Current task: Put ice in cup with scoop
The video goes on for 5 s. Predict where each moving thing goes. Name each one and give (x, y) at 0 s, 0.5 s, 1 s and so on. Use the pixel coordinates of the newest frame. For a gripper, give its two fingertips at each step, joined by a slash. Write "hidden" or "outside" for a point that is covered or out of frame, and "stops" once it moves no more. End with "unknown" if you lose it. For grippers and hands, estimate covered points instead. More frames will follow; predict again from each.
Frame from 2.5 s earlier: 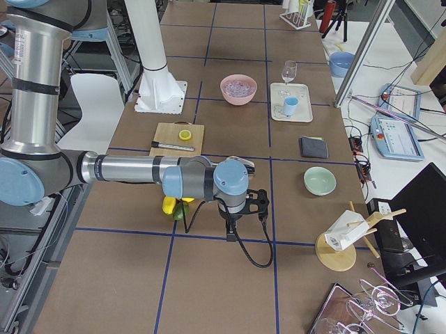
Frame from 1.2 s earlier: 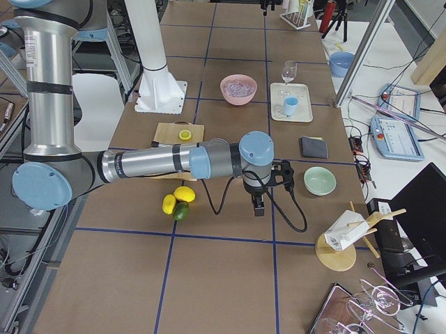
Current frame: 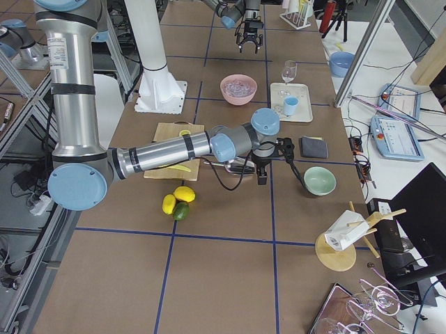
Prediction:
metal ice scoop: (237, 166) (237, 166) (237, 166) (237, 166) (237, 166) (239, 165) (242, 163) (253, 145) (264, 125) (270, 116) (268, 108)
robot's right gripper: (258, 162)/(260, 182) (245, 145)/(242, 163) (222, 145)/(219, 161) (213, 155)/(211, 169) (211, 162)/(210, 172) (211, 163)/(211, 170) (214, 164)/(214, 167) (228, 149)/(228, 153) (237, 134)/(238, 138) (245, 127)/(247, 131) (247, 125)/(250, 128)

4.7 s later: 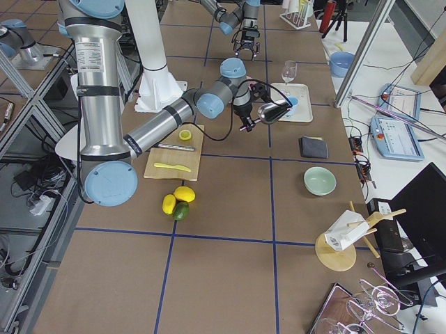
metal ice scoop: (272, 113) (266, 105) (259, 99) (251, 93) (244, 88) (242, 86) stops
robot's left gripper: (252, 61)/(238, 60) (252, 62)/(238, 60) (252, 62)/(238, 61) (251, 64)/(237, 63) (248, 68)/(234, 66) (247, 71)/(233, 69) (246, 73)/(232, 71) (246, 73)/(232, 71) (247, 77)/(232, 75) stops
robot's right gripper: (247, 127)/(249, 130) (246, 122)/(249, 124) (242, 105)/(246, 107) (240, 103)/(244, 104) (240, 102)/(245, 102) (243, 94)/(248, 94) (240, 90)/(244, 90) (239, 89)/(244, 89) (240, 87)/(244, 87) (243, 87)/(247, 86) (244, 86)/(248, 85)

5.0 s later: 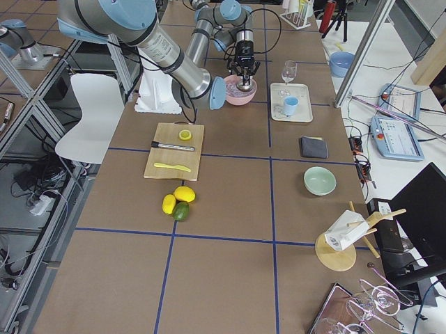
robot's right gripper: (244, 86)/(248, 85) (240, 86)/(245, 86) (239, 87)/(243, 87) (239, 89)/(243, 89) (240, 94)/(244, 94) (241, 100)/(245, 99) (241, 104)/(245, 103) stops

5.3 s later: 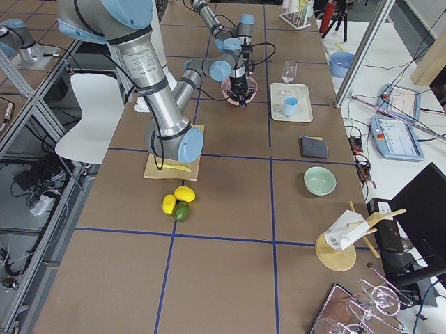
metal ice scoop: (240, 86) (252, 81) (263, 76) (273, 81) (281, 88) (279, 95) (279, 96) (278, 94) stops
robot's left gripper: (248, 79)/(233, 78) (252, 77)/(237, 77) (268, 62)/(254, 64) (281, 39)/(269, 43) (282, 14)/(273, 21) (274, 2)/(266, 8) outside/(265, 2) stops
robot's right gripper: (241, 106)/(245, 106) (246, 101)/(249, 101) (251, 98)/(255, 99) (257, 102)/(261, 103) (258, 104)/(261, 106) (258, 105)/(261, 107) (258, 101)/(261, 103) (259, 97)/(262, 98) (260, 94)/(263, 96) stops

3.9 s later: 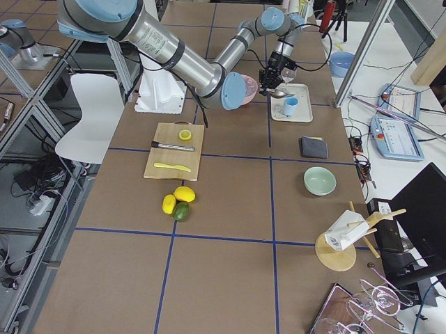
metal ice scoop: (277, 93) (277, 93) (277, 92) (278, 95) (278, 110) (279, 125) (277, 139) (262, 150) (246, 160) (233, 170) (234, 172)
robot's right gripper: (260, 94)/(263, 96) (259, 94)/(262, 96) (259, 92)/(262, 94) (260, 91)/(262, 92) (259, 98)/(262, 100) (258, 120)/(260, 123) (238, 146)/(238, 149) (221, 162)/(221, 166) (208, 165)/(208, 169) (205, 168)/(205, 171) (209, 171)/(209, 174)

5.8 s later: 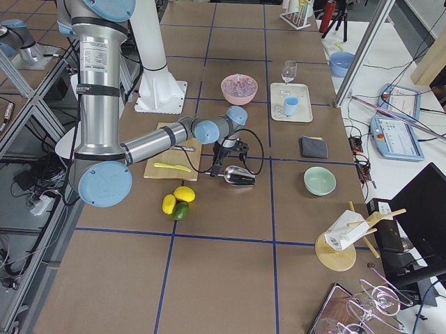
robot's left gripper: outside/(271, 2) outside/(270, 3) outside/(268, 3) outside outside stops
robot's right gripper: (214, 162)/(212, 176) (241, 149)/(239, 166) (253, 170)/(257, 190) (252, 195)/(258, 217) (251, 203)/(255, 226) (249, 200)/(252, 223) (249, 199)/(251, 223) (249, 204)/(249, 228) stops

